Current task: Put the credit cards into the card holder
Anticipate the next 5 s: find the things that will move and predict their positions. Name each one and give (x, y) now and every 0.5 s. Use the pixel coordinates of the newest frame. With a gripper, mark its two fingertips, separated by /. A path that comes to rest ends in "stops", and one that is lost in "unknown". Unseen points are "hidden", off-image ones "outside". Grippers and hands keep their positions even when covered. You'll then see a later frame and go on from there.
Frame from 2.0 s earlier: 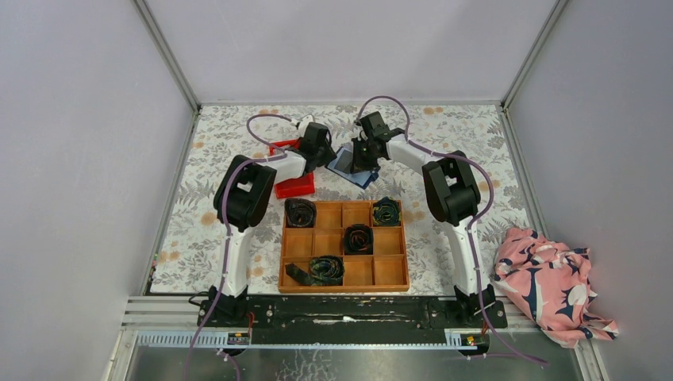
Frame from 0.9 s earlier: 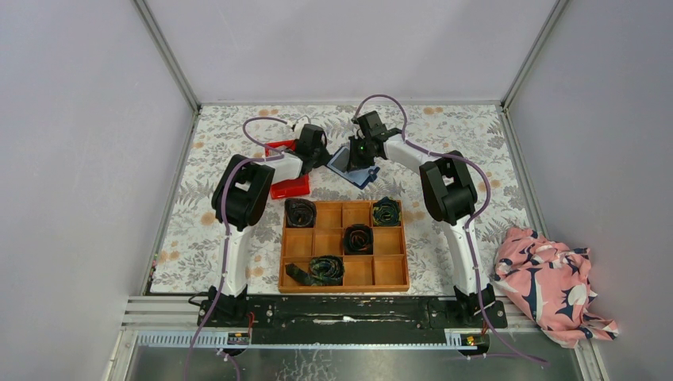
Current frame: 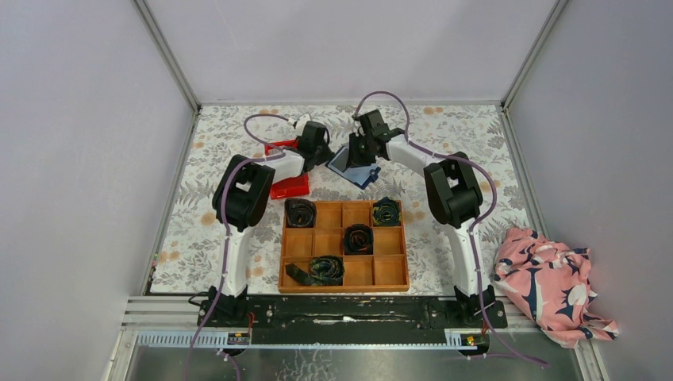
robot's left gripper: (326, 153)/(329, 152) (313, 131)/(317, 128) (275, 154)/(279, 150) (256, 167)/(259, 163) (259, 179)/(261, 175) (268, 180)/(269, 178) (273, 178)/(275, 176) (271, 182)/(273, 178) (269, 182)/(271, 177) stops
robot's right gripper: (347, 166)/(351, 166) (348, 168)/(350, 167) (346, 188)/(348, 188) (354, 188)/(355, 188) (362, 182)/(363, 181) (366, 173)/(368, 173) (363, 175)/(369, 174) (313, 137)/(323, 133) (295, 155)/(306, 149) (298, 156)/(309, 149) (309, 158)/(311, 156)

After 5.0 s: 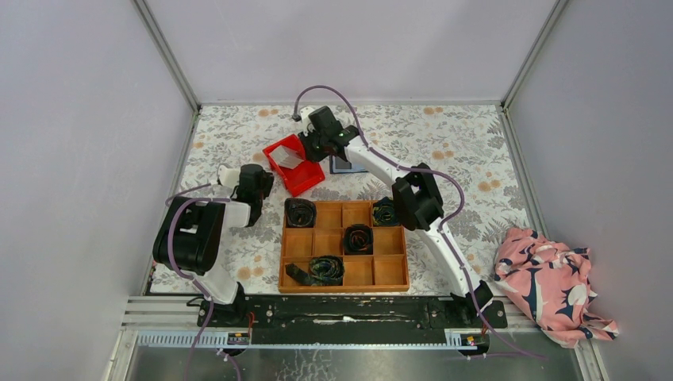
red plastic bin: (293, 165) (304, 170) (308, 172) stops
pale credit card with black stripe: (287, 157) (296, 162) (301, 164) (301, 164) (301, 164) (301, 165) (301, 165) (301, 165) (302, 165) (304, 164) (309, 161)
robot's left gripper: (268, 178)/(270, 173) (268, 176)/(269, 171) (269, 176)/(271, 171) (272, 176)/(273, 171) (274, 176)/(275, 171) (275, 176)/(277, 171) (276, 176)/(278, 172) (278, 174)/(280, 170) stops
robot's right gripper: (308, 158)/(310, 156) (320, 164)/(322, 163) (324, 176)/(334, 169) (319, 161)/(330, 153) (301, 145)/(312, 136) (298, 160)/(308, 152) (294, 161)/(303, 154) (295, 159)/(301, 155) (297, 158)/(300, 155) (298, 155)/(301, 153) (307, 151)/(307, 151)

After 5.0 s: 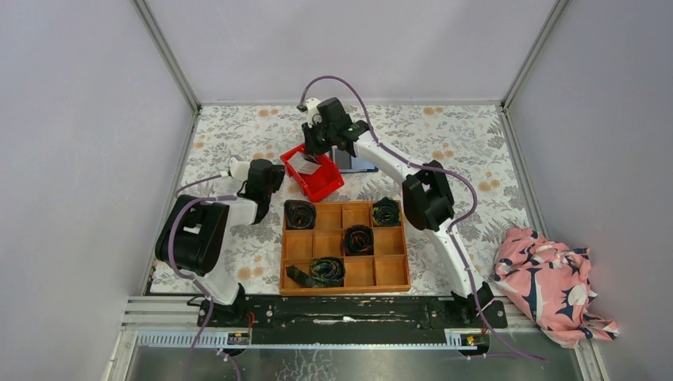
pale credit card with black stripe: (308, 161) (316, 157) (327, 153) (352, 184) (352, 185) (354, 182) (356, 179) (363, 157) (356, 138) (348, 154) (347, 155)
robot's left gripper: (281, 170)/(283, 166) (272, 164)/(274, 159) (291, 147)/(295, 142) (335, 156)/(338, 156) (347, 171)/(349, 173) (351, 177)/(352, 178) (353, 179)/(353, 179) (362, 150)/(362, 150) (355, 136)/(355, 136) (348, 149)/(348, 149) (343, 150)/(343, 150)
robot's right gripper: (305, 152)/(306, 151) (316, 147)/(316, 147) (325, 140)/(325, 140) (355, 169)/(355, 169) (357, 171)/(357, 171) (357, 171)/(357, 171) (359, 170)/(360, 170) (371, 149)/(377, 150) (376, 143)/(382, 144) (375, 146)/(380, 146) (370, 151)/(376, 151)

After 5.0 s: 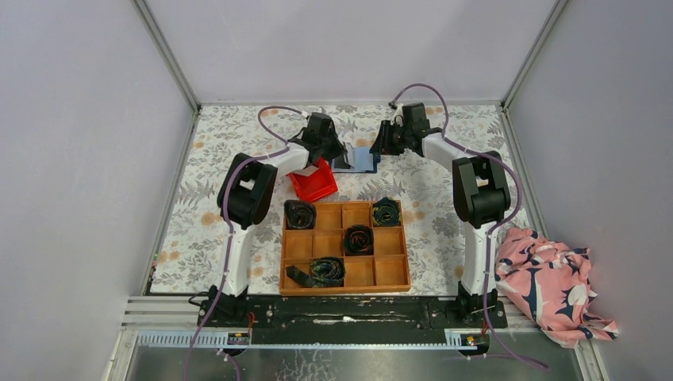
blue card holder: (354, 160) (354, 160) (354, 160) (353, 160) (351, 160) (348, 161) (346, 161) (346, 161) (346, 161) (343, 159) (341, 158)
red plastic bin: (311, 174) (309, 174) (309, 174) (308, 174) (304, 175) (301, 175) (299, 176) stops
robot's right gripper: (370, 151)/(376, 152) (370, 152)/(375, 153) (372, 156)/(378, 156) (373, 158)/(379, 158) (374, 158)/(380, 159) (374, 160)/(381, 161) (375, 160)/(384, 160) (383, 177)/(395, 176) (393, 219)/(406, 218) (398, 236)/(408, 236) (412, 238)/(412, 238)

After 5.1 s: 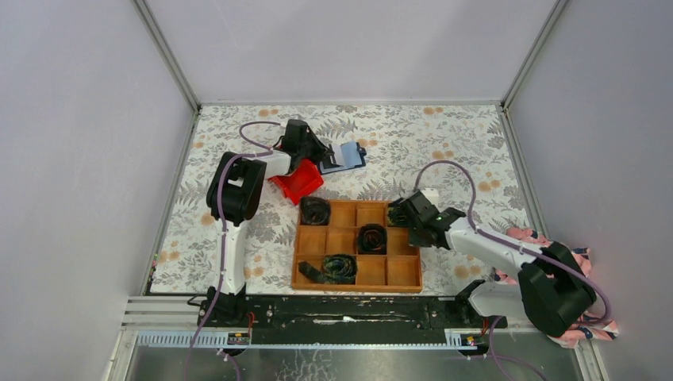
blue card holder: (341, 158) (341, 158) (341, 158) (342, 158) (344, 158) (350, 165) (352, 172) (358, 180) stops
pale credit card with black stripe: (335, 156) (335, 156) (335, 156) (336, 155) (338, 155) (345, 161) (347, 168) (353, 174) (355, 177) stops
wooden divided tray with rolled belts: (357, 245) (399, 203) (441, 179) (452, 159) (457, 146) (455, 140) stops
robot's left gripper: (330, 151)/(330, 151) (329, 152)/(329, 152) (329, 152)/(329, 152) (329, 151)/(329, 151) (334, 152)/(334, 152) (341, 158)/(341, 158) (344, 164)/(344, 164) (351, 171)/(351, 171) (353, 173)/(353, 173) stops
robot's right gripper: (417, 239)/(417, 239) (460, 224)/(460, 224) (494, 209)/(494, 209) (499, 190)/(499, 190) (490, 176)/(492, 181) (491, 139)/(499, 155) (413, 124)/(430, 130) (367, 168)/(377, 168) (368, 181)/(373, 181) stops

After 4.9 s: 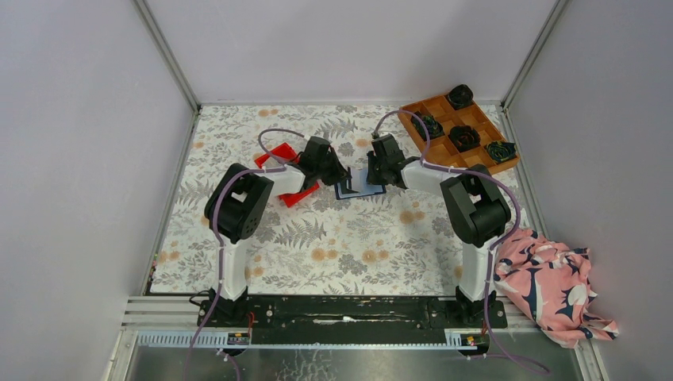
pale credit card with black stripe: (353, 180) (353, 182) (354, 183) (356, 183) (359, 182) (361, 182) (362, 183) (364, 183) (366, 182) (369, 181) (375, 180)
robot's left gripper: (349, 176)/(349, 176) (350, 179)/(350, 179) (351, 181)/(351, 181) (352, 181)/(352, 181) (356, 180)/(356, 180) (360, 181)/(360, 181) (360, 181)/(360, 181) (361, 181)/(361, 181) (361, 181)/(362, 180) (367, 181)/(369, 179) (373, 179)/(376, 177)
robot's right gripper: (369, 180)/(372, 179) (369, 180)/(372, 180) (369, 180)/(372, 180) (369, 180)/(372, 180) (371, 179)/(375, 179) (374, 180)/(382, 180) (386, 179)/(394, 179) (392, 177)/(396, 177) stops

